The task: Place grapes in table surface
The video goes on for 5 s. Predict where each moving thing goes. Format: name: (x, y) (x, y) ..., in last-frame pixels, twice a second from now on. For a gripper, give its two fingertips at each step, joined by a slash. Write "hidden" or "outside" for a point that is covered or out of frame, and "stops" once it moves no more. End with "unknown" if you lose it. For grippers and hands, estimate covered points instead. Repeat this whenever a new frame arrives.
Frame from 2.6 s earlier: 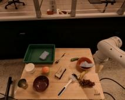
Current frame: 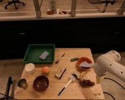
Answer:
robot's right gripper: (99, 84)/(92, 69) (99, 86)/(92, 71) (99, 88)/(91, 73) (100, 90)/(91, 75) (100, 91)/(90, 77) (99, 92)/(89, 78) (99, 92)/(88, 78) (99, 92)/(88, 79) (99, 92)/(87, 79) (99, 92)/(87, 79) (98, 91)/(87, 78)

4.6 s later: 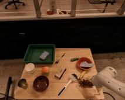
bunch of dark red grapes: (86, 83) (86, 83) (86, 83) (86, 83) (86, 83) (86, 83) (87, 81) (89, 77) (91, 74) (91, 73) (90, 74)
robot's right gripper: (99, 92)/(87, 79) (98, 91)/(87, 78) (95, 91)/(86, 78) (92, 91)/(85, 77) (90, 88)/(87, 80) (89, 84)/(89, 83) (90, 82)/(90, 81) (92, 77)/(91, 76) (93, 73)/(93, 73) (93, 72)/(92, 71) (92, 72)/(91, 72)

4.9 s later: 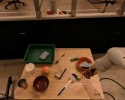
bunch of dark red grapes: (90, 73) (90, 74) (89, 75) (87, 76) (85, 79) (83, 81) (81, 84) (79, 86) (78, 88) stops
robot's right gripper: (92, 72)/(91, 72) (92, 73)/(91, 73) (91, 74)/(90, 73) (89, 76)/(89, 75) (88, 78)/(87, 77) (85, 81)/(85, 80) (84, 84)/(83, 83) (82, 86)/(82, 85) (81, 87)/(80, 86) (83, 90)/(78, 85) (87, 93)/(76, 82)

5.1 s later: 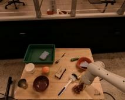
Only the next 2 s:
robot's right gripper: (87, 93)/(76, 81) (87, 93)/(76, 81) (88, 91)/(77, 80) (89, 89)/(79, 77) (91, 88)/(81, 76)

